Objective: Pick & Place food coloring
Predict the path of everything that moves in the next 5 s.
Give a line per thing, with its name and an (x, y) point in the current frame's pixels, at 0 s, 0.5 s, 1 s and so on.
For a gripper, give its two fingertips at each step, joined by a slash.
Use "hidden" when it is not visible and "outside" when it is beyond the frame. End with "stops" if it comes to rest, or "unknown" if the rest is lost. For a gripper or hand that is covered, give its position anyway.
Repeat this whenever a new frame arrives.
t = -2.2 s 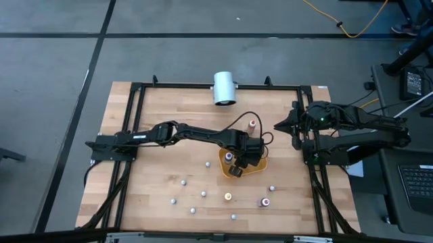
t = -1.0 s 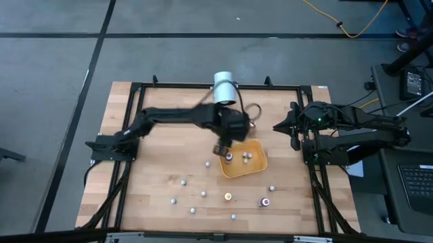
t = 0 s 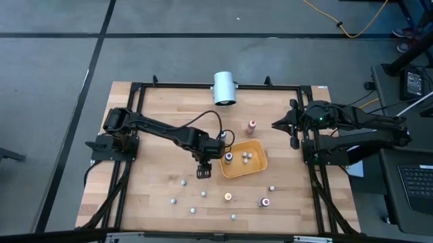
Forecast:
robot's left gripper: (208, 159)/(209, 169) (208, 158)/(209, 168) (208, 160)/(209, 169) (208, 162)/(209, 167) (209, 170)/(209, 172) (214, 157)/(214, 160) (215, 134)/(216, 136) (231, 128)/(232, 131) (246, 147)/(245, 150) (247, 158)/(246, 160) (245, 163)/(244, 165)

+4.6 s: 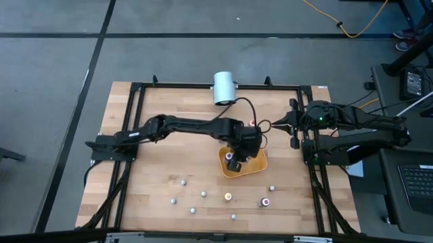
robot's left gripper: (246, 159)/(245, 161) (245, 166)/(244, 168) (245, 168)/(244, 170) (245, 166)/(243, 169) (244, 162)/(241, 167) (241, 136)/(240, 143) (205, 112)/(206, 118) (193, 111)/(195, 117) (195, 116)/(197, 122) stops
robot's right gripper: (272, 127)/(272, 125) (272, 127)/(272, 125) (272, 127)/(272, 125) (272, 127)/(272, 125) (272, 127)/(272, 125) (272, 127)/(272, 125) (276, 140)/(275, 135) (286, 161)/(282, 151) (281, 181)/(280, 170) (273, 194)/(273, 183) (276, 193)/(277, 180)

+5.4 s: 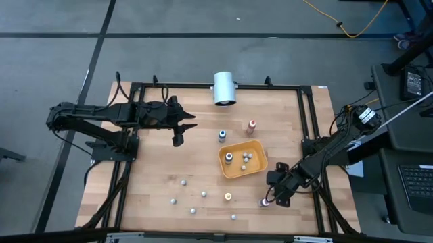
small silver ball: (272, 188) hidden hidden hidden hidden (264, 193) (264, 195) (263, 196) hidden hidden hidden
robot's right gripper: (272, 194)/(272, 183) (271, 193)/(271, 184) (271, 193)/(272, 187) (273, 192)/(273, 190) (274, 188)/(274, 186) (274, 188)/(274, 186) (272, 201)/(272, 193) (269, 204)/(271, 194) (265, 206)/(267, 197) (267, 202)/(268, 196) (267, 200)/(268, 194)

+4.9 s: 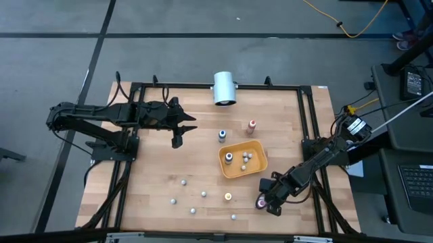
small silver ball: hidden hidden (260, 194) hidden (268, 169) (252, 144) (244, 132) stops
robot's left gripper: (197, 120)/(197, 127) (196, 120)/(197, 127) (196, 120)/(197, 127) (196, 119)/(197, 126) (211, 130)/(212, 136) (232, 128)/(231, 137) (240, 128)/(240, 139) (242, 123)/(242, 133) (243, 125)/(243, 134) stops
robot's right gripper: (267, 201)/(268, 195) (265, 198)/(266, 192) (265, 195)/(265, 192) (276, 187)/(277, 185) (273, 173)/(273, 170) (255, 147)/(255, 145) (247, 136)/(247, 133) (245, 135)/(246, 132) stops

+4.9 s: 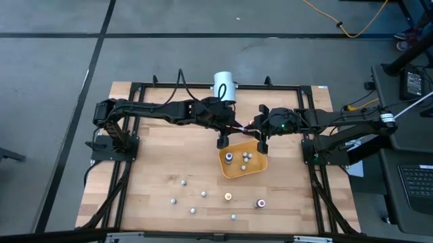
small silver ball: (243, 130) (242, 128) (238, 137) hidden hidden hidden hidden hidden hidden (239, 157) (239, 157)
robot's left gripper: (243, 129)/(242, 132) (241, 127)/(241, 129) (238, 133)/(238, 136) (244, 141)/(244, 143) (243, 149)/(243, 152) (242, 153)/(242, 156) (240, 157)/(240, 159) (241, 156)/(240, 160) (243, 147)/(243, 154) (234, 138)/(235, 146) (205, 134)/(206, 141)
robot's right gripper: (243, 133)/(244, 130) (249, 139)/(250, 131) (267, 132)/(269, 125) (269, 139)/(270, 131) (270, 139)/(271, 131) (271, 139)/(272, 131) (272, 139)/(272, 131) (272, 139)/(272, 131) (273, 139)/(274, 131) (274, 151)/(272, 143) (265, 181)/(259, 172)

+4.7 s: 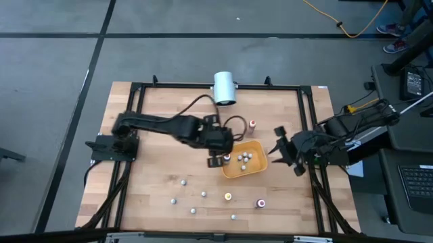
yellow food coloring bottle: (228, 197) (228, 197) (228, 197) (228, 197) (228, 197) (233, 192) (238, 190) (240, 192) stops
robot's left gripper: (221, 138)/(222, 145) (196, 136)/(197, 143) (187, 141)/(187, 148) (188, 143)/(188, 150) (188, 144)/(188, 151) (188, 145)/(188, 153) (188, 145)/(188, 152) (188, 144)/(188, 151) (188, 144)/(188, 151) (188, 143)/(188, 150) (189, 139)/(189, 146)
robot's right gripper: (271, 163)/(268, 156) (258, 192)/(248, 180) (247, 210)/(237, 202) (241, 223)/(229, 215) (237, 224)/(226, 217) (240, 217)/(229, 209) (236, 220)/(226, 212) (237, 221)/(230, 216) (234, 220)/(232, 218) (234, 198)/(231, 196) (251, 165)/(250, 162)

